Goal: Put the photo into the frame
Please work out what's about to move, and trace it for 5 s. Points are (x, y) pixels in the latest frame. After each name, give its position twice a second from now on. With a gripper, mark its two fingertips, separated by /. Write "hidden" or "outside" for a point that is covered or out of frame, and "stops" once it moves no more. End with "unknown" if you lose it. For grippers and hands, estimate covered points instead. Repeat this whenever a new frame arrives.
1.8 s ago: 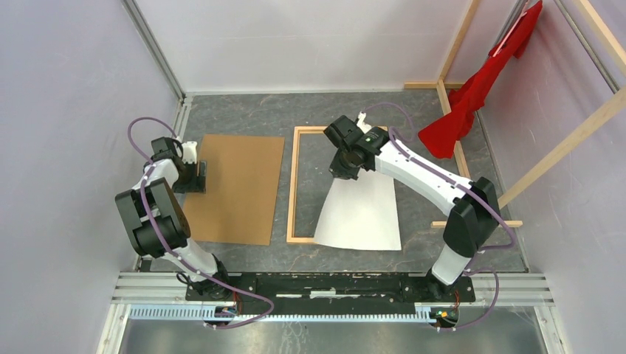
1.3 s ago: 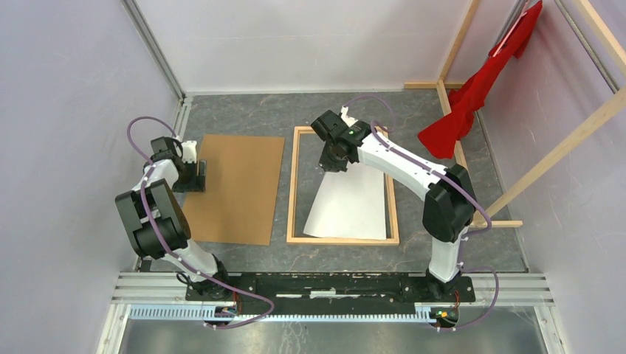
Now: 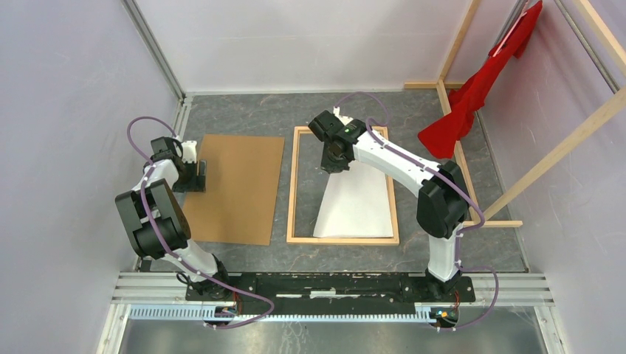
white photo sheet: (355, 182) (356, 182) (353, 182) (350, 182) (350, 182) (346, 183) stops
robot's left gripper: (185, 190)/(205, 190) (184, 190)/(205, 190) (183, 189)/(206, 189) (181, 188)/(206, 189) (181, 189)/(206, 189) (181, 189)/(206, 189) (181, 190)/(206, 190) (166, 185)/(186, 184) (164, 189)/(181, 188) (168, 189)/(184, 188) (175, 188)/(187, 188)
robot's right gripper: (332, 170)/(332, 170) (334, 170)/(335, 170) (323, 167)/(348, 170) (318, 168)/(344, 171) (316, 166)/(341, 170) (316, 164)/(339, 169) (318, 163)/(340, 169) (261, 179)/(286, 178) (259, 193)/(284, 191) (256, 193)/(280, 194) (253, 191)/(275, 194)

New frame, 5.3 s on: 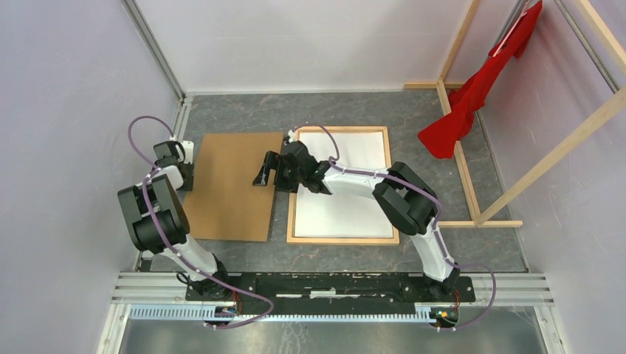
brown backing board: (234, 185) (221, 173) (223, 171) (230, 168) (239, 153) (248, 128) (250, 122) (248, 125) (245, 139) (249, 143) (250, 149)
robot's left gripper: (178, 187)/(189, 188) (180, 186)/(190, 188) (185, 185)/(195, 187) (188, 174)/(212, 180) (203, 133)/(219, 161) (208, 152)/(218, 183) (202, 140)/(210, 169) (206, 140)/(211, 152) (204, 137)/(209, 148) (202, 132)/(207, 143) (206, 136)/(210, 149)
robot's right gripper: (253, 183)/(274, 188) (235, 159)/(250, 164) (230, 168)/(241, 176) (256, 181)/(256, 181) (270, 120)/(270, 120) (275, 121)/(275, 121) (280, 126)/(280, 126) (282, 131)/(282, 131) (276, 131)/(284, 141) (315, 144)/(326, 130) (307, 171)/(309, 142)

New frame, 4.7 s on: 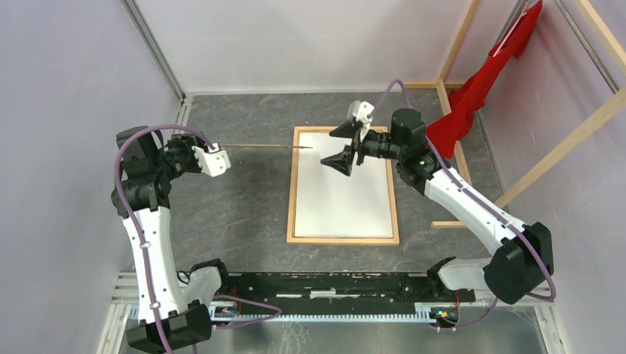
brown backing board: (250, 146) (250, 153) (252, 154) (252, 140) (276, 127) (317, 128) (349, 157) (356, 171) (353, 175) (350, 175) (348, 175)
robot's left gripper: (203, 132)/(207, 145) (208, 139)/(213, 152) (209, 140)/(213, 152) (196, 108)/(217, 138) (183, 81)/(215, 105) (187, 93)/(216, 113) (216, 134)/(238, 148) (231, 152)/(251, 163) (236, 156)/(255, 166) (234, 156)/(254, 167) (233, 161)/(252, 171)
robot's right gripper: (321, 161)/(329, 135) (297, 175)/(298, 148) (290, 155)/(291, 153) (288, 148)/(288, 148) (299, 97)/(299, 97) (341, 96)/(341, 96) (382, 124)/(382, 124) (389, 142)/(389, 142) (385, 147)/(385, 147) (380, 146)/(380, 146) (379, 147)/(379, 147)

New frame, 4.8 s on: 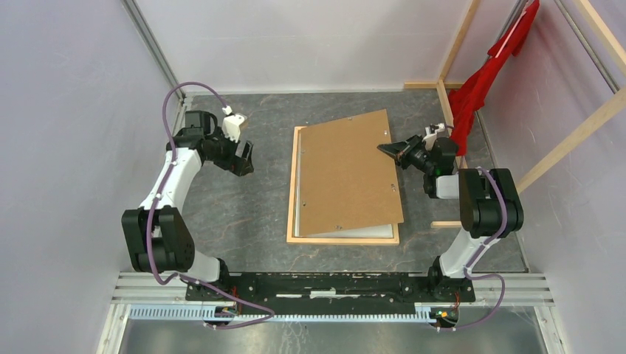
robot's left gripper: (233, 159)/(253, 169) (232, 163)/(252, 174) (233, 167)/(252, 176) (233, 170)/(252, 179) stops

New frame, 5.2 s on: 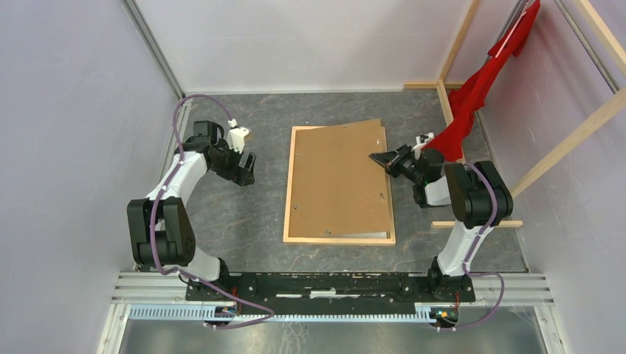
brown backing board: (339, 180) (335, 181) (335, 183) (335, 183) (329, 183) (323, 183) stops
wooden picture frame: (339, 184) (335, 183) (335, 183) (335, 183) (329, 183) (323, 183) stops
robot's left gripper: (234, 172)/(254, 181) (234, 172)/(254, 182) (235, 170)/(255, 179) (251, 172)/(270, 179) (258, 174)/(273, 180) (264, 187)/(271, 190) (269, 188)/(272, 189) stops
robot's right gripper: (370, 156)/(370, 156) (356, 158)/(371, 164) (359, 154)/(383, 156) (375, 188)/(397, 192) (356, 193)/(375, 197) (352, 183)/(363, 183) (302, 201)/(311, 198) (287, 205)/(291, 203) (283, 206)/(286, 205) (280, 206)/(283, 205) (280, 206)/(280, 206)

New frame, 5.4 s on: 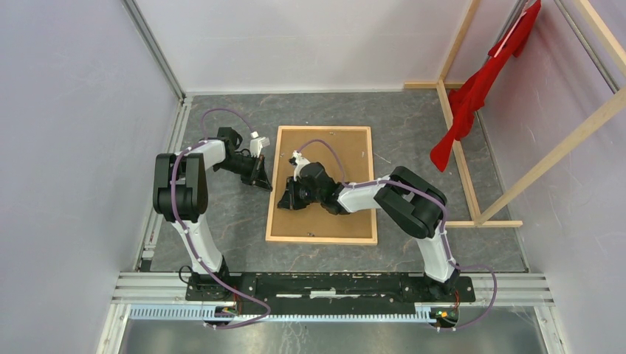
robot's right gripper: (278, 205)/(279, 205) (278, 204)/(278, 204) (278, 204)/(278, 204) (279, 202)/(279, 202) (285, 194)/(285, 194) (282, 208)/(282, 208) (277, 204)/(277, 204) (277, 204)/(277, 204) (276, 204)/(276, 204) (277, 203)/(277, 203) (285, 197)/(285, 197)

